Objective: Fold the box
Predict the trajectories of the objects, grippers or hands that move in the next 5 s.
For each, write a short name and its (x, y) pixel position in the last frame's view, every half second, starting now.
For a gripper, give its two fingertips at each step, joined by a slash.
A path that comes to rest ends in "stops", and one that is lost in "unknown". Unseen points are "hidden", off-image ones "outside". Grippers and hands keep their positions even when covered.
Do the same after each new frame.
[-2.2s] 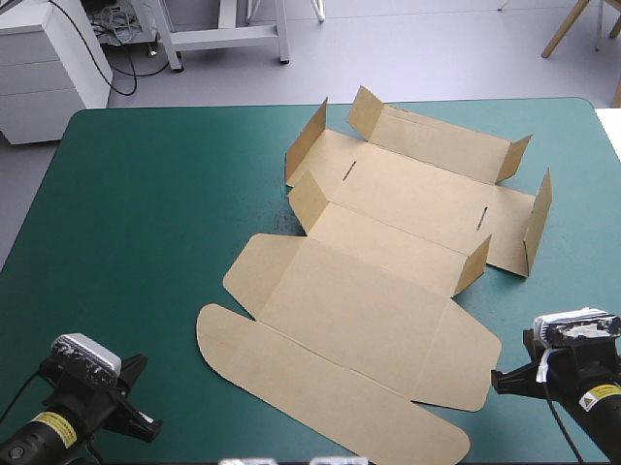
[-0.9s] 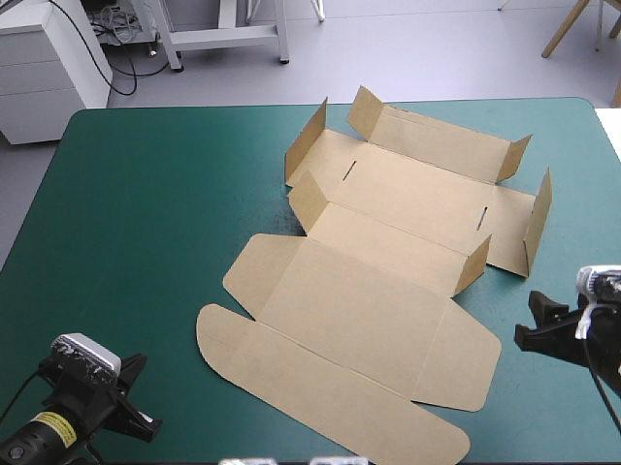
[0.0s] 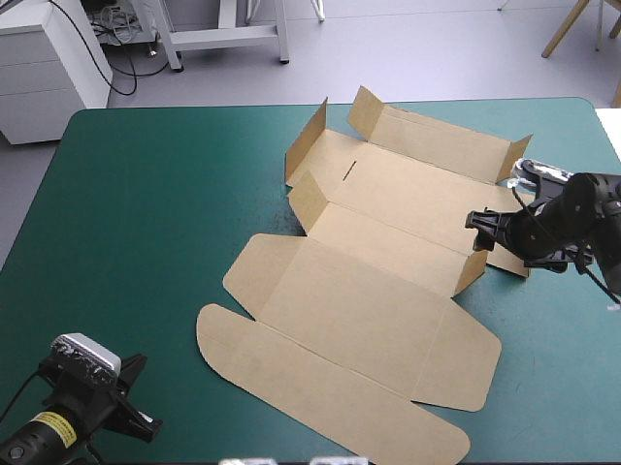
brown cardboard box: (376, 281) (376, 281) (378, 283) (383, 289) (402, 292) (390, 281) (362, 279) (340, 286) (337, 292) stops
right gripper: (476, 248)/(528, 264) (464, 256)/(502, 270) (467, 265)/(482, 271) (471, 255)/(477, 256) (470, 231)/(476, 229) (437, 206)/(441, 203) (392, 199)/(395, 194) (351, 199)/(351, 194) (334, 202)/(337, 187) (363, 174)/(382, 150) (417, 153)/(454, 135)

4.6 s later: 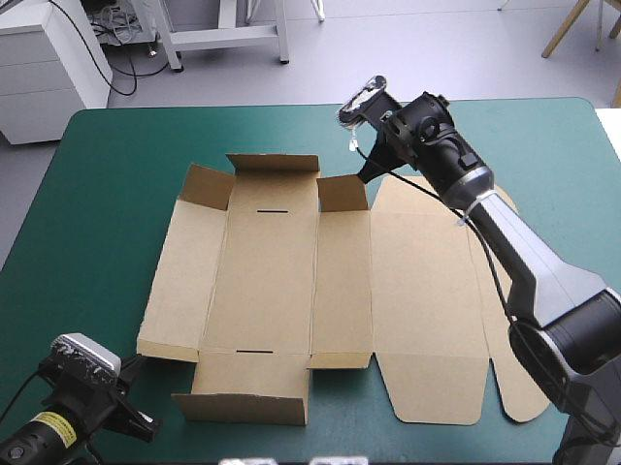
left gripper: (142, 356)/(147, 359) (141, 356)/(147, 359) (109, 303)/(115, 307) (81, 273)/(96, 272) (55, 247)/(80, 241) (28, 222)/(64, 209) (40, 244)/(85, 225) (75, 274)/(121, 252) (147, 294)/(188, 276) (183, 299)/(221, 285) (188, 292)/(204, 286)
right gripper: (376, 161)/(403, 135) (435, 149)/(475, 136) (517, 165)/(562, 156) (537, 216)/(583, 209) (544, 275)/(589, 270) (550, 334)/(596, 330) (551, 342)/(597, 339) (551, 340)/(597, 337) (549, 333)/(595, 330) (546, 323)/(591, 321) (544, 321)/(590, 319)

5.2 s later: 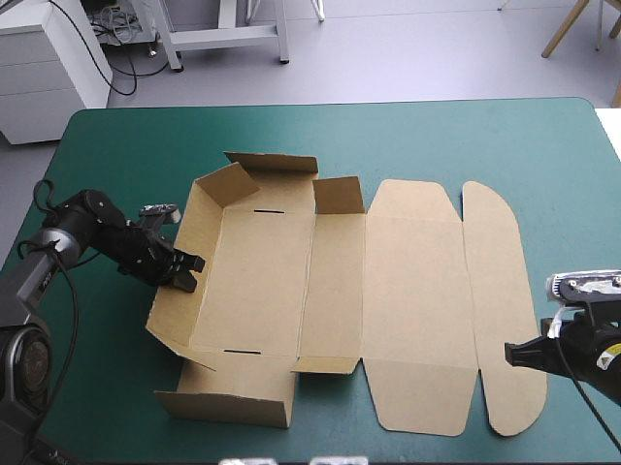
brown cardboard box: (337, 296) (347, 309) (368, 315) (362, 321) (361, 324) (355, 324) (349, 324) (347, 324) (347, 324) (345, 324) (340, 325)
left gripper: (188, 289)/(194, 287) (231, 228)/(234, 230) (301, 195)/(303, 200) (320, 194)/(321, 199) (330, 199)/(332, 202) (323, 199)/(325, 202) (317, 197)/(320, 200) stops
right gripper: (544, 321)/(590, 319) (551, 320)/(595, 319) (562, 320)/(603, 320) (561, 310)/(605, 312) (565, 292)/(609, 296) (548, 213)/(588, 219) (529, 142)/(549, 145) (486, 123)/(496, 123) (452, 155)/(461, 155) (444, 195)/(451, 196) (448, 224)/(453, 227)

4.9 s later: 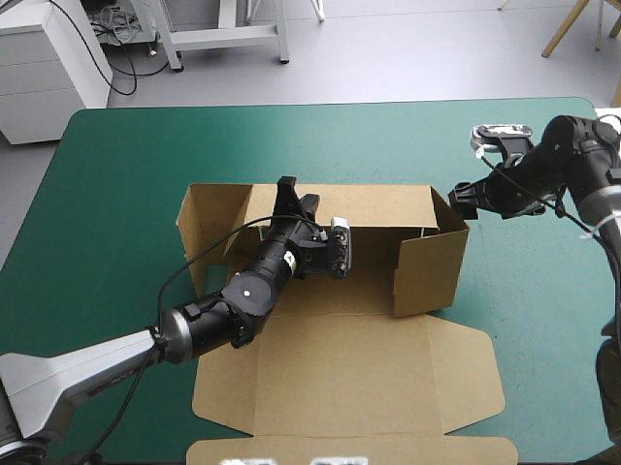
brown cardboard box: (342, 325) (337, 326) (334, 326) (331, 326) (326, 326) (321, 327) (322, 330) (326, 331) (326, 331) (330, 329) (350, 317)
left gripper: (313, 196)/(316, 199) (312, 196)/(315, 199) (310, 195)/(313, 198) (308, 195)/(311, 198) (304, 193)/(305, 221) (301, 194)/(300, 270) (313, 212)/(314, 283) (317, 238)/(323, 291) (223, 181)/(248, 225) (135, 142)/(175, 176) (74, 172)/(113, 190)
right gripper: (451, 212)/(458, 215) (438, 255)/(441, 261) (425, 257)/(439, 254) (412, 258)/(438, 247) (406, 257)/(430, 246) (409, 254)/(416, 252) (409, 254)/(416, 251) (410, 255)/(417, 252) (410, 255)/(417, 252) (415, 251)/(422, 248) (437, 233)/(444, 231)

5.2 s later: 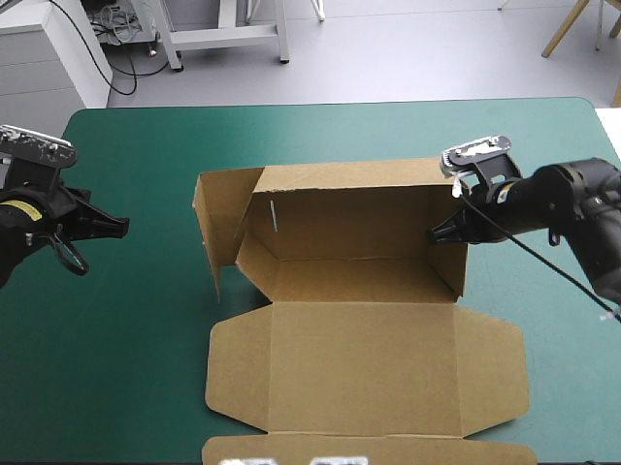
brown cardboard box: (358, 312) (361, 325) (367, 321) (367, 321) (367, 321) (368, 320) (376, 313) (395, 292) (446, 241) (438, 231) (428, 247)
left gripper: (50, 184)/(89, 195) (50, 184)/(89, 195) (50, 184)/(89, 196) (50, 185)/(89, 197) (50, 186)/(89, 198) (50, 186)/(89, 199) (49, 188)/(86, 199) (42, 197)/(73, 202) (71, 205)/(78, 208) (124, 250)/(130, 253) (188, 238)/(192, 242)
right gripper: (445, 226)/(452, 224) (426, 216)/(433, 214) (402, 215)/(427, 209) (423, 179)/(443, 182) (425, 181)/(450, 183) (405, 217)/(435, 208) (419, 216)/(427, 213) (437, 185)/(443, 182) (534, 127)/(542, 125) (549, 121)/(557, 119) (535, 134)/(543, 132)

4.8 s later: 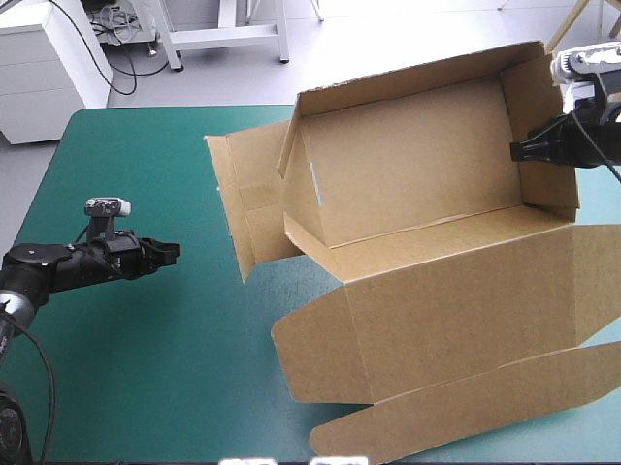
brown cardboard box: (431, 247) (425, 247) (421, 246) (417, 232) (412, 218) (389, 193) (383, 178) (386, 189) (377, 260) (368, 301) (359, 310)
left gripper: (173, 246)/(178, 250) (210, 227)/(214, 231) (251, 211)/(256, 214) (270, 187)/(278, 200) (289, 164)/(300, 187) (272, 122)/(311, 139) (270, 106)/(288, 107) (271, 117)/(282, 118) (275, 168)/(282, 170) (277, 206)/(284, 208) (263, 222)/(295, 233)
right gripper: (538, 133)/(545, 131) (532, 135)/(540, 133) (528, 134)/(536, 132) (513, 121)/(521, 119) (498, 107)/(505, 106) (487, 91)/(495, 89) (485, 83)/(493, 81) (482, 100)/(489, 99) (454, 151)/(460, 150) (435, 192)/(443, 191) (409, 215)/(441, 211)

